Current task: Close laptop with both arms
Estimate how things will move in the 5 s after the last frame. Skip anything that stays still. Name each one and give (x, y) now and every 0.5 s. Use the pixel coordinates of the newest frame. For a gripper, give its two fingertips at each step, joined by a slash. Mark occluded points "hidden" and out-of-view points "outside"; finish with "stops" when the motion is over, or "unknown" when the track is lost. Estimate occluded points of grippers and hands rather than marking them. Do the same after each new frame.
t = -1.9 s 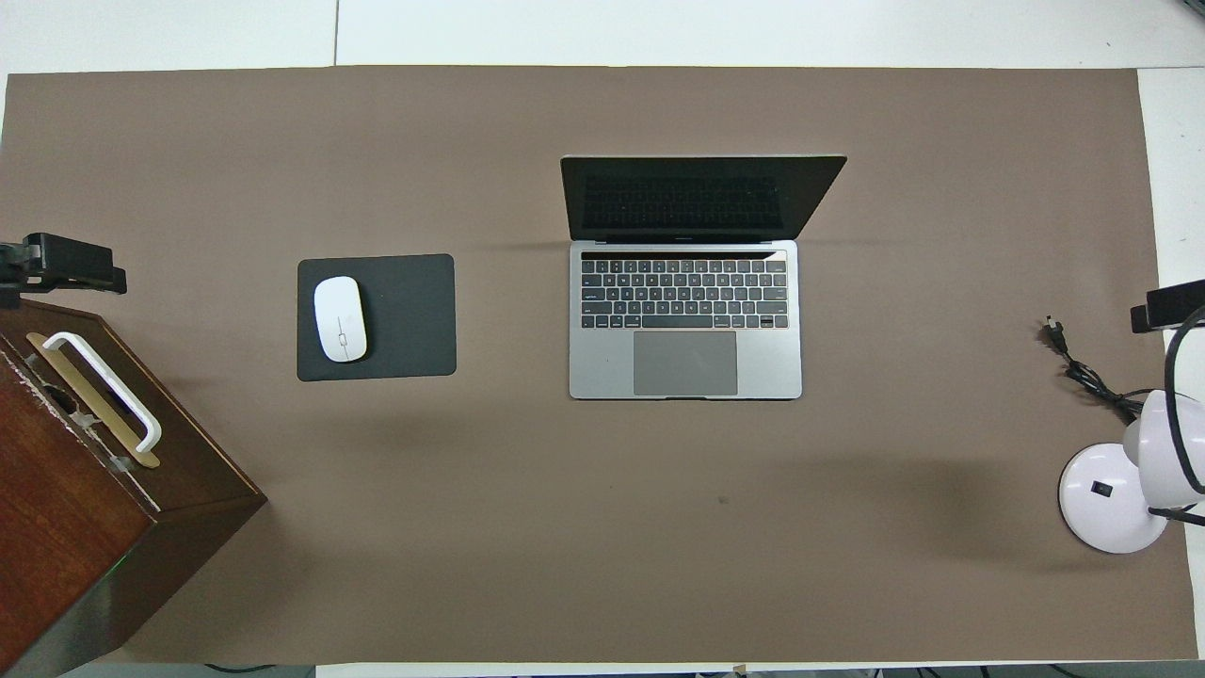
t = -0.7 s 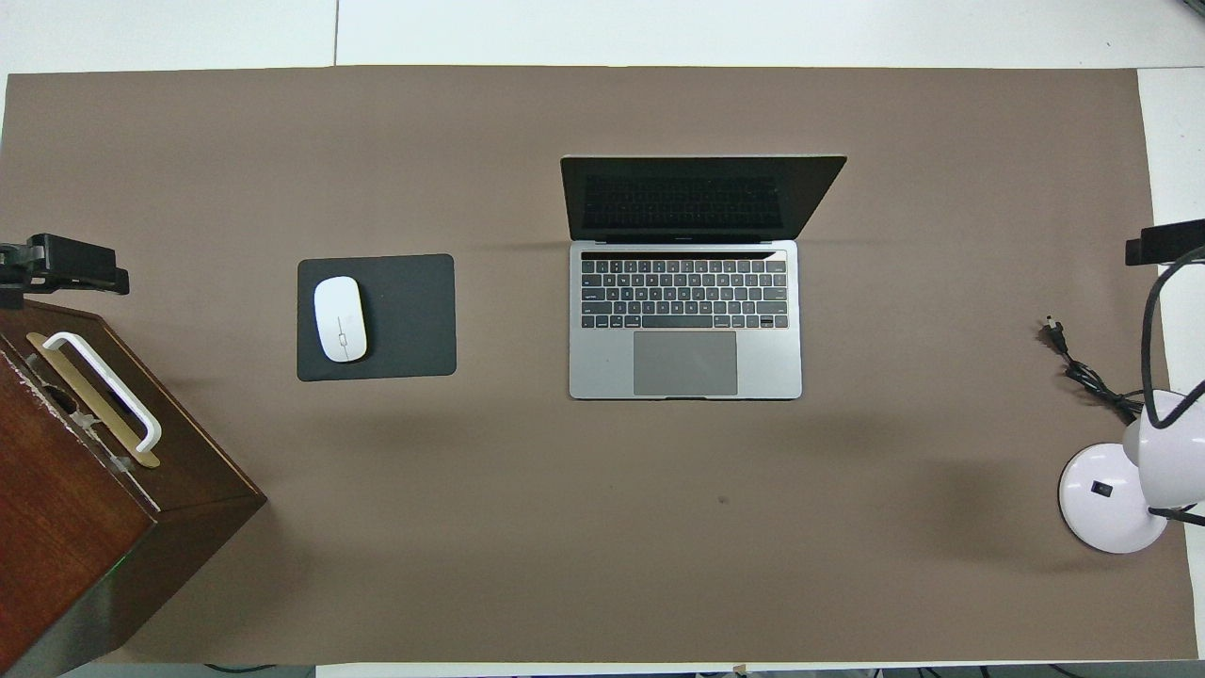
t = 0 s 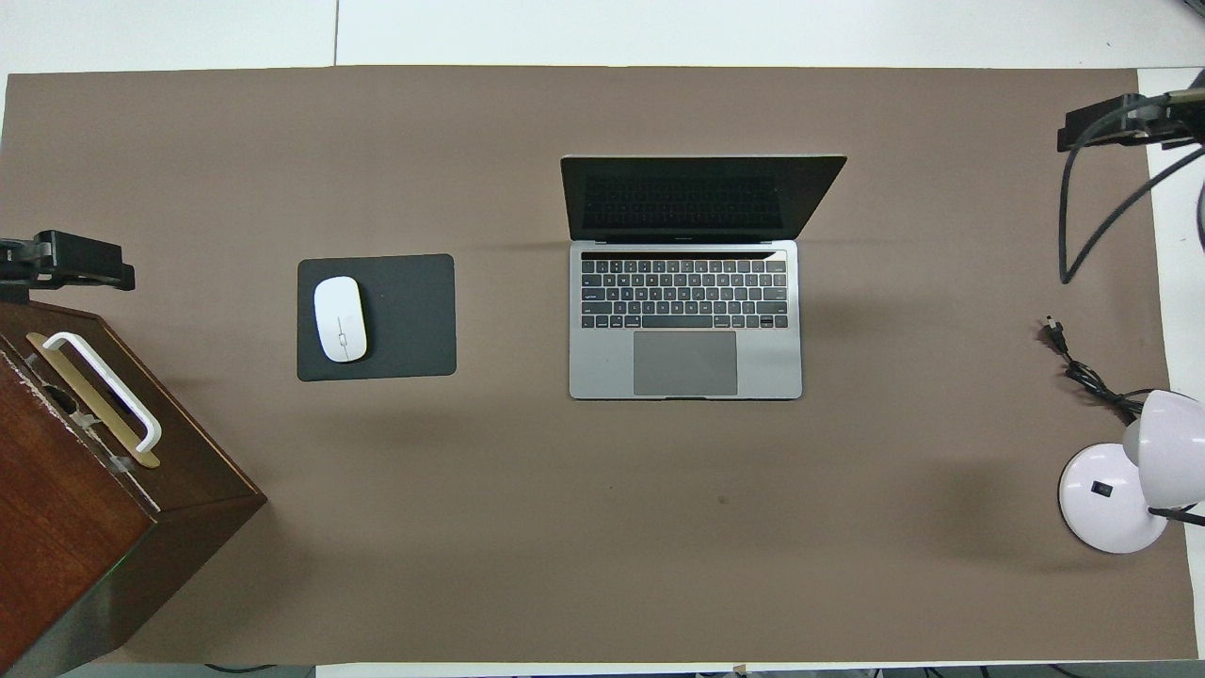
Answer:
robot's left gripper: (120, 276)/(20, 291) (123, 266)/(23, 280) (108, 267)/(64, 273) (109, 281)/(108, 281) (232, 302)/(231, 302) (372, 339)/(371, 339) (461, 376)/(460, 376) (519, 389)/(519, 389) (566, 384)/(566, 384) (574, 371)/(574, 370) (582, 364)/(581, 363)
robot's right gripper: (1165, 135)/(1067, 138) (1104, 84)/(1020, 87) (990, 67)/(967, 67) (928, 61)/(927, 61) (792, 73)/(791, 73) (769, 73)/(768, 73) (761, 73)/(760, 73) (695, 96)/(694, 96) (703, 91)/(702, 91) (710, 90)/(709, 90) (705, 106)/(704, 106)

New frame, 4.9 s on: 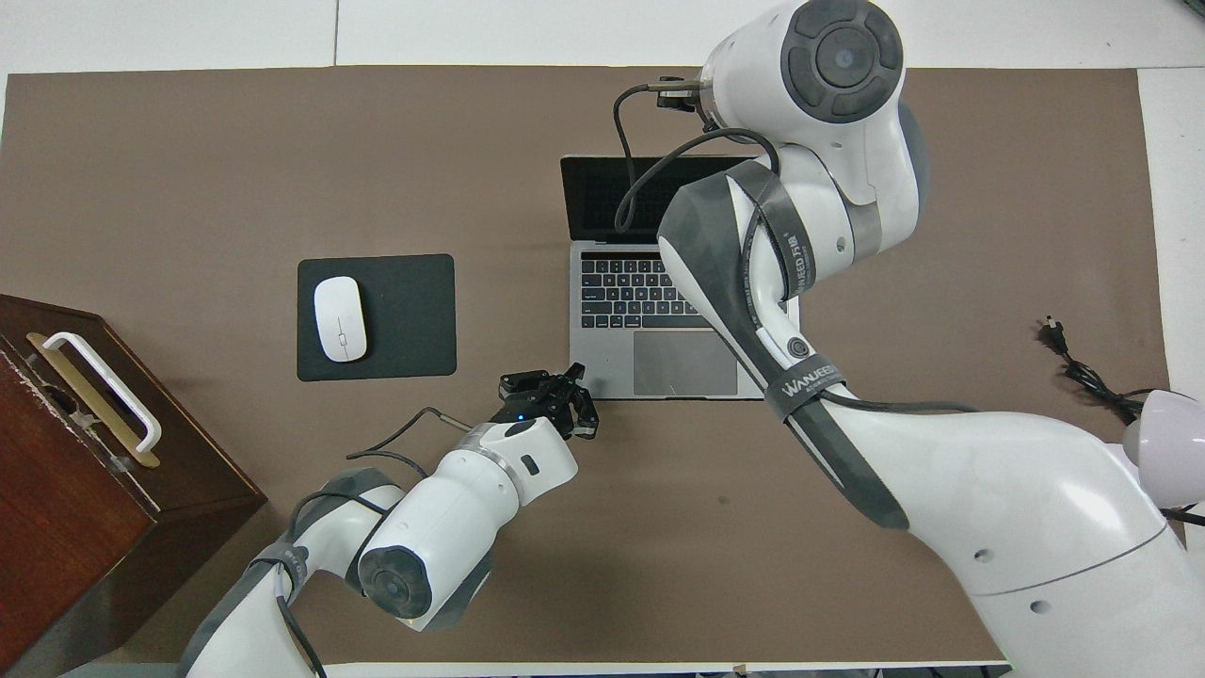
silver laptop: (693, 275) (693, 275) (691, 293) (689, 309) stops
robot's right gripper: (704, 101)/(703, 101) (705, 112)/(704, 112) (726, 162)/(725, 162) (741, 217)/(740, 217) (744, 260)/(743, 260) (748, 301)/(748, 301) (755, 320)/(754, 319) (753, 337)/(752, 337) (748, 346)/(747, 345) (750, 342)/(750, 342) (776, 287)/(776, 287)

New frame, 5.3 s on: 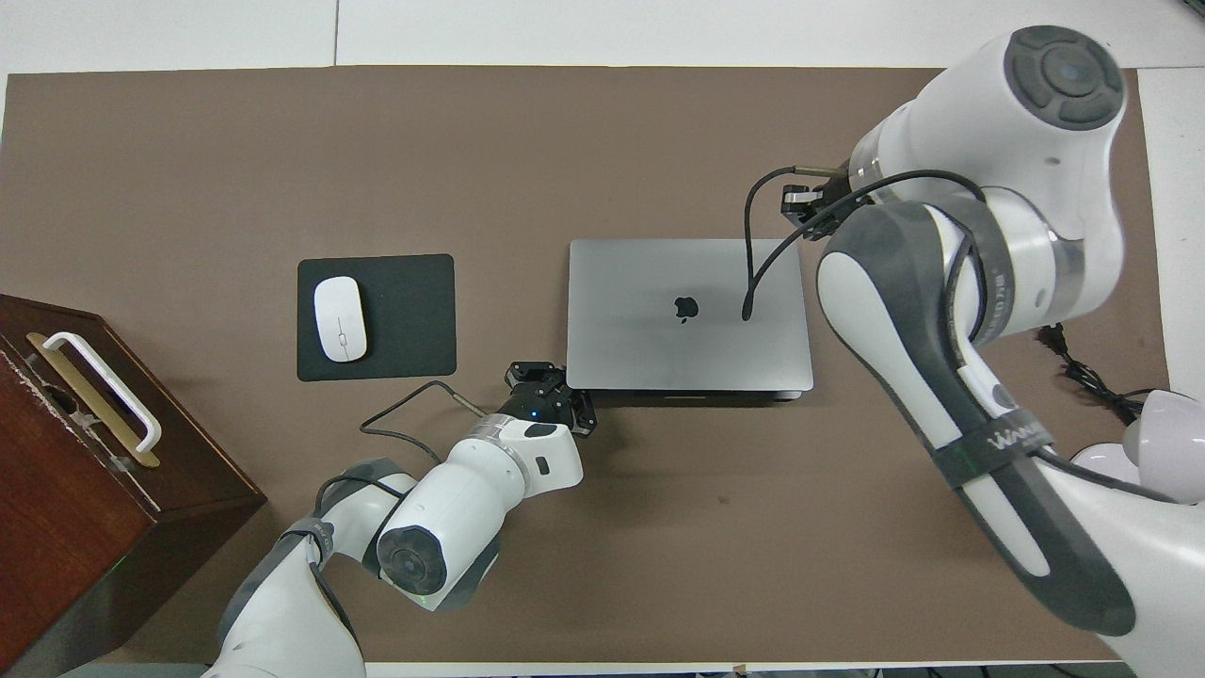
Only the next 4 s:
robot's left gripper: (580, 362)/(580, 362) (577, 363)/(576, 363) (537, 381)/(536, 381) (478, 392)/(477, 391) (397, 363)/(350, 350) (259, 328)/(172, 326) (126, 300)/(23, 308) (76, 269)/outside (71, 274)/outside
robot's right gripper: (809, 230)/(809, 230) (958, 171)/(921, 172) (1109, 156)/(1010, 165) (1145, 210)/(1039, 220) (1177, 250)/(1070, 252) (1183, 251)/(1077, 254) (1183, 245)/(1077, 252) (1172, 255)/(1066, 263) (1163, 284)/(1058, 293)

